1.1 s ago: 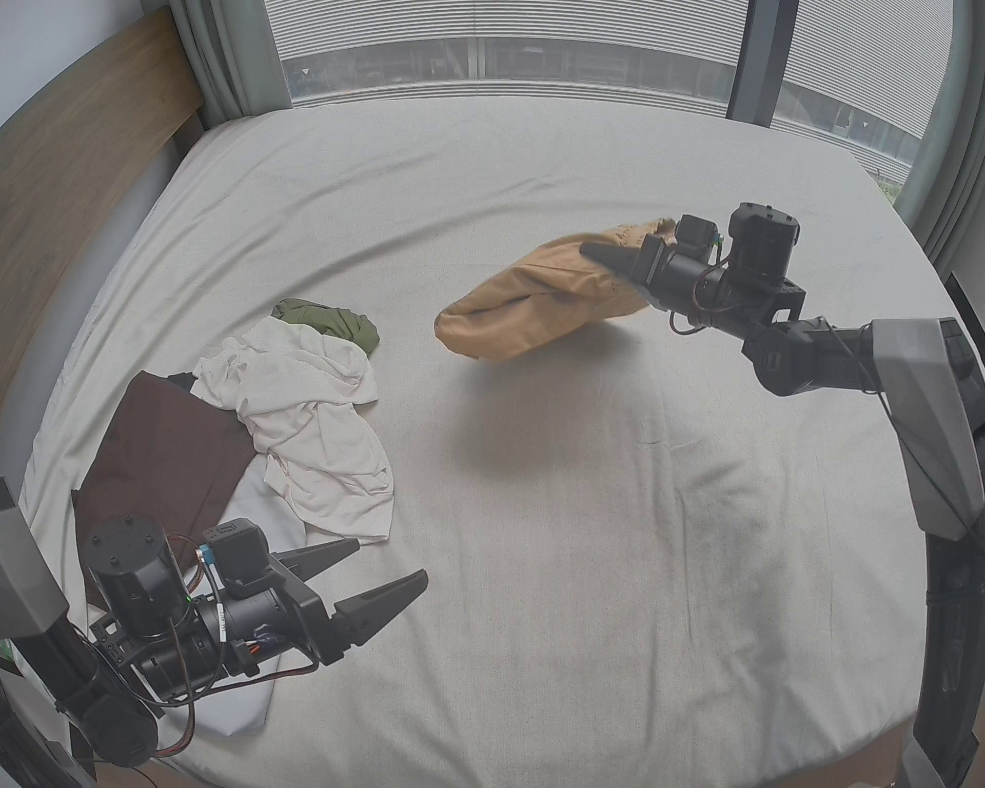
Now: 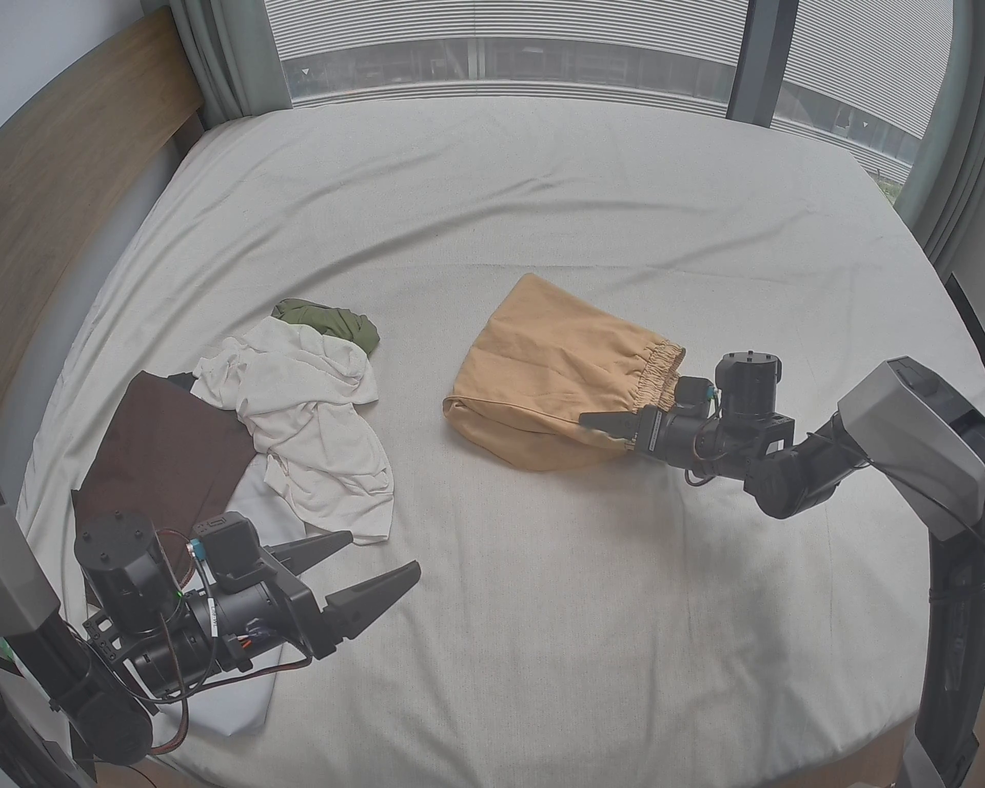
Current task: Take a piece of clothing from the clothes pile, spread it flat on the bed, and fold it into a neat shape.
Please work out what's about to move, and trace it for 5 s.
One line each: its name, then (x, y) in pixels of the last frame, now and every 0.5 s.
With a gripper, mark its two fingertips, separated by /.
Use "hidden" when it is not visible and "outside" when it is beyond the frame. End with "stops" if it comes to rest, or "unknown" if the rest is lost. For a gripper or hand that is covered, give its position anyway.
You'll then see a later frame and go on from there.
robot's left gripper: (350, 535)/(415, 569) (350, 533)/(415, 566) (347, 531)/(411, 563) (344, 529)/(408, 561) (342, 525)/(406, 557) (339, 492)/(399, 528) (279, 497)/(314, 592) (229, 620)/(256, 731) (152, 651)/(177, 746) (114, 677)/(147, 765) (98, 678)/(154, 775)
robot's right gripper: (585, 420)/(625, 435) (641, 379)/(679, 393) (610, 337)/(648, 353) (560, 418)/(603, 428) (558, 409)/(602, 420) (662, 390)/(704, 399) (800, 431)/(822, 414) (897, 516)/(898, 469) (953, 647)/(959, 578) (964, 662)/(981, 600) (916, 688)/(960, 626)

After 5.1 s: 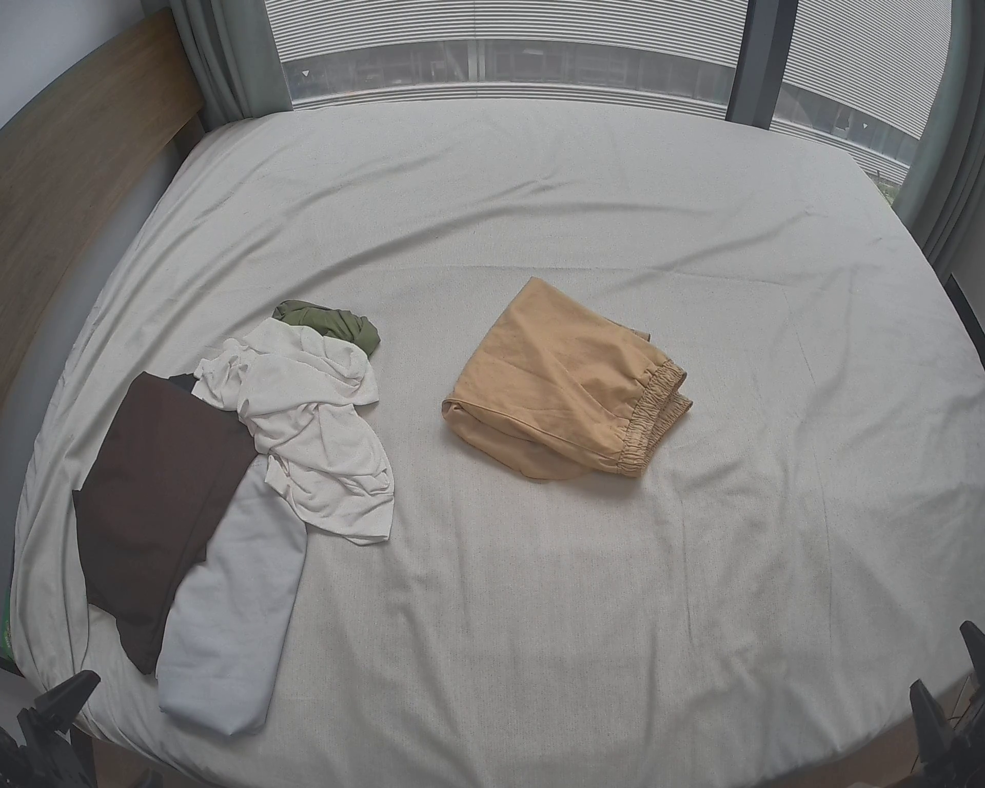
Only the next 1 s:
robot's left gripper: (91, 671)/(151, 765) (58, 657)/(125, 712) (40, 654)/(111, 697)
robot's right gripper: (924, 671)/(971, 618) (935, 651)/(983, 620) (933, 653)/(983, 621)

